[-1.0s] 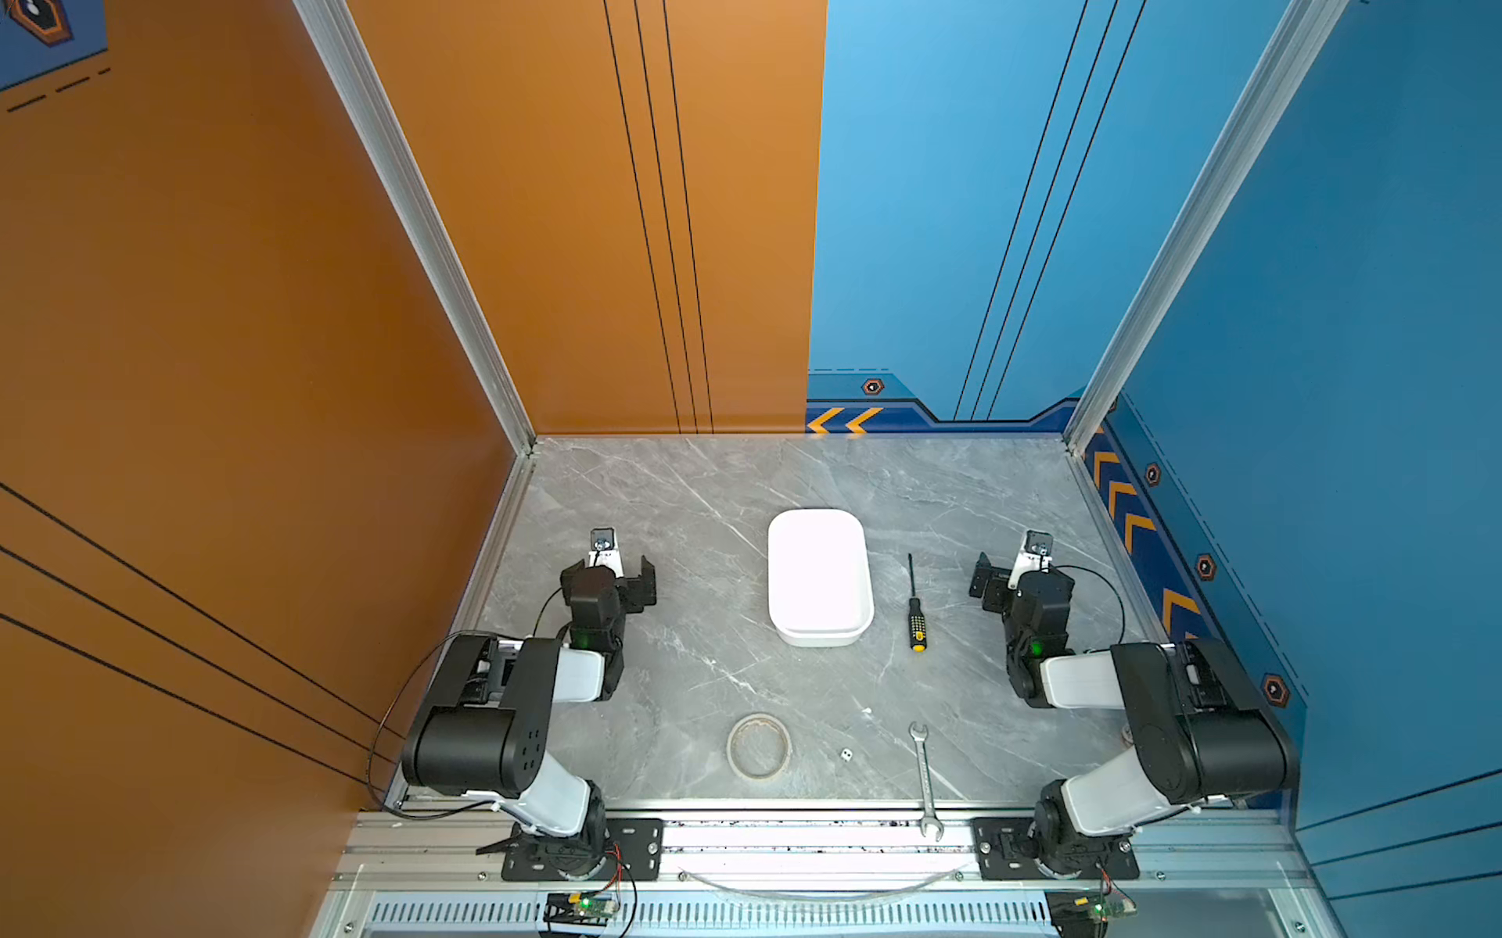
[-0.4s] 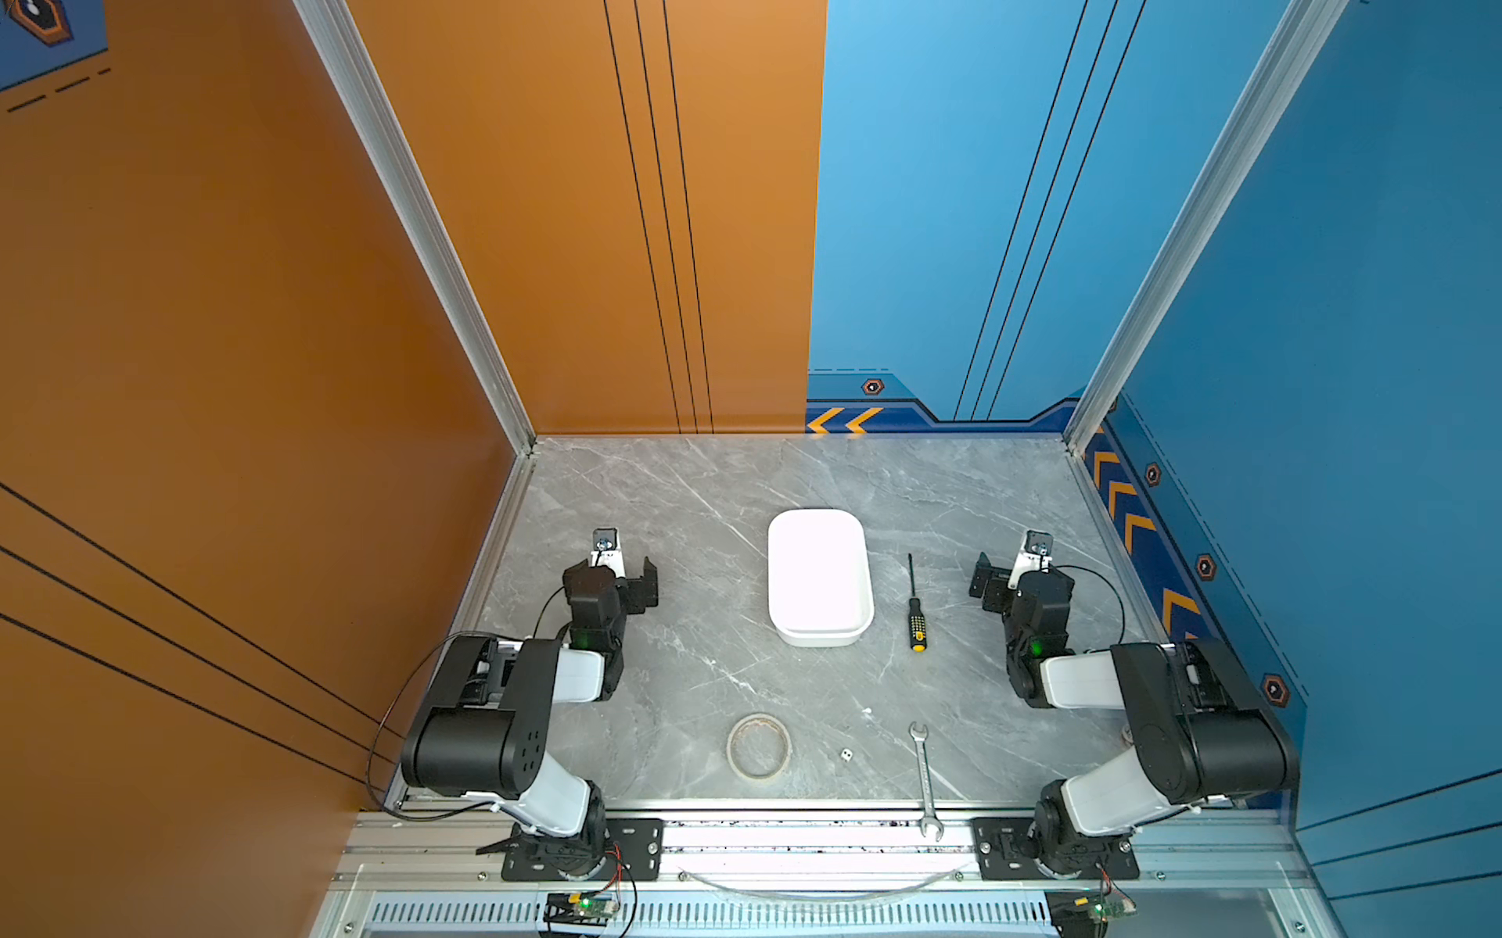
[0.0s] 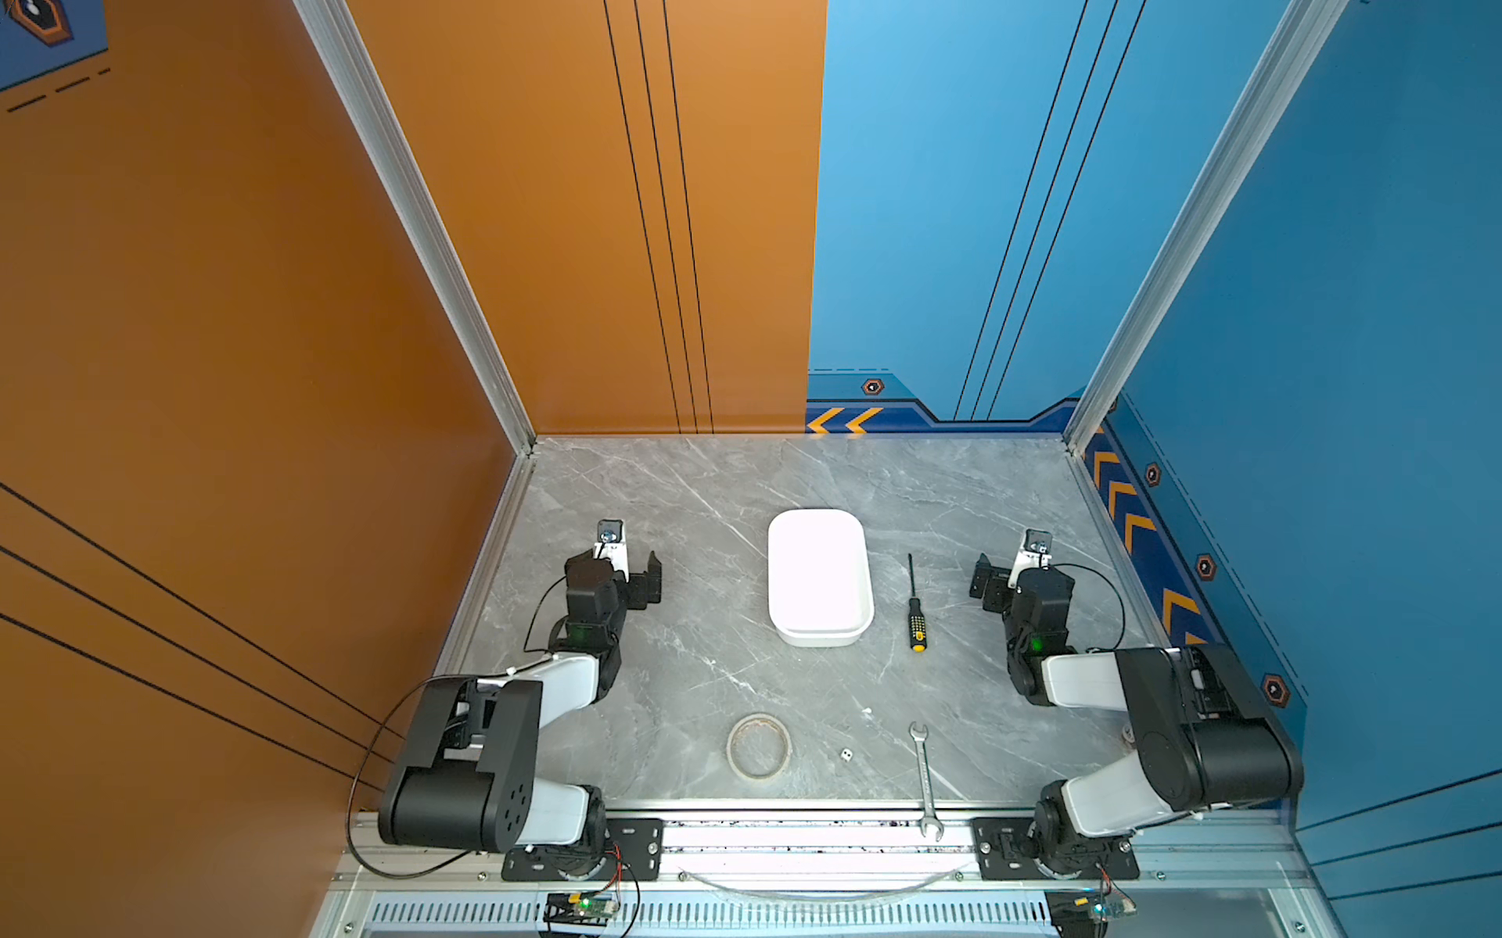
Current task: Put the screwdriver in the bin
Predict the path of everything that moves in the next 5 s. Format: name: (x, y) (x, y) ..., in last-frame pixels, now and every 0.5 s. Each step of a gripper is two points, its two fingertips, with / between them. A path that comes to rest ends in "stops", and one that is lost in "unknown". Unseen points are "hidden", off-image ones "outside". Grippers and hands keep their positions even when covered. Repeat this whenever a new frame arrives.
black and yellow screwdriver: (915, 607) (915, 607) (915, 607) (915, 607) (915, 607) (915, 607) (914, 603) (881, 574) (828, 557) (821, 573) (819, 582)
left gripper: (662, 563)/(652, 551) (696, 545)/(696, 533) (740, 560)/(734, 552) (765, 579)/(760, 572) stops
right gripper: (972, 572)/(983, 553) (956, 559)/(967, 535) (901, 603)/(916, 582) (892, 628)/(904, 605) (898, 628)/(915, 617) (903, 630)/(920, 624) (907, 626)/(921, 621) (877, 602)/(891, 598) (822, 585)/(836, 583) (812, 601)/(826, 599) (810, 611)/(825, 609)

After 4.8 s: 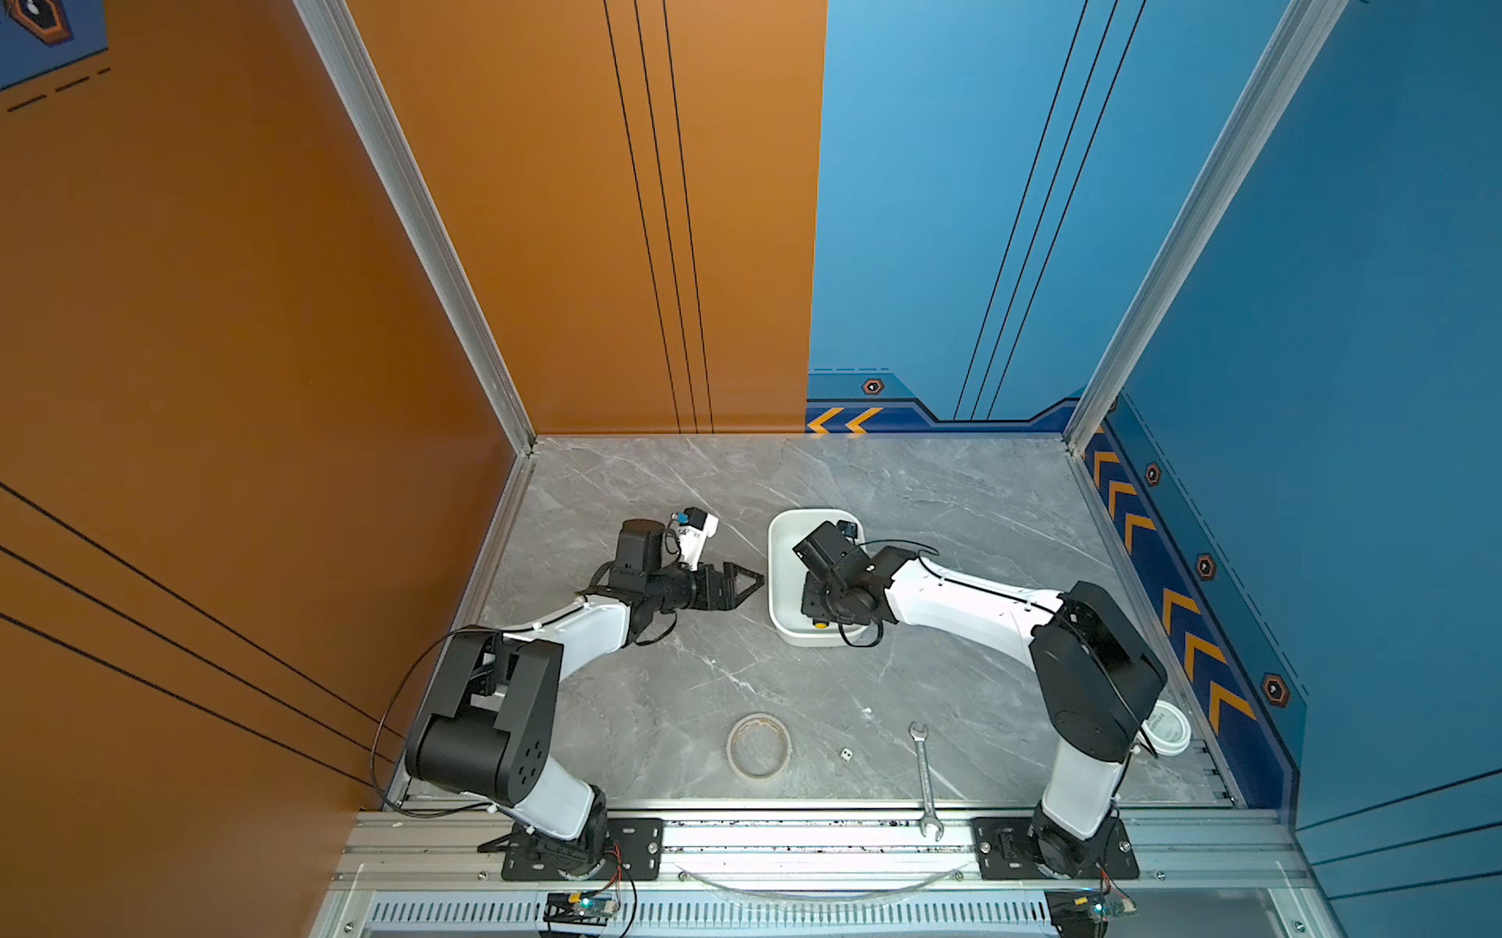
left gripper: (765, 579)/(760, 575) (762, 580)/(757, 575) (758, 582)/(753, 575) (756, 578)/(751, 571) (722, 566)/(722, 558) (672, 559)/(673, 547) (647, 561)/(647, 547) (646, 567)/(646, 554) stops
right gripper: (810, 610)/(824, 607) (811, 613)/(826, 611) (812, 617)/(829, 614) (809, 606)/(831, 604) (902, 590)/(917, 569) (986, 603)/(996, 570) (991, 603)/(1003, 572) (981, 593)/(992, 564) (979, 582)/(988, 554) stops

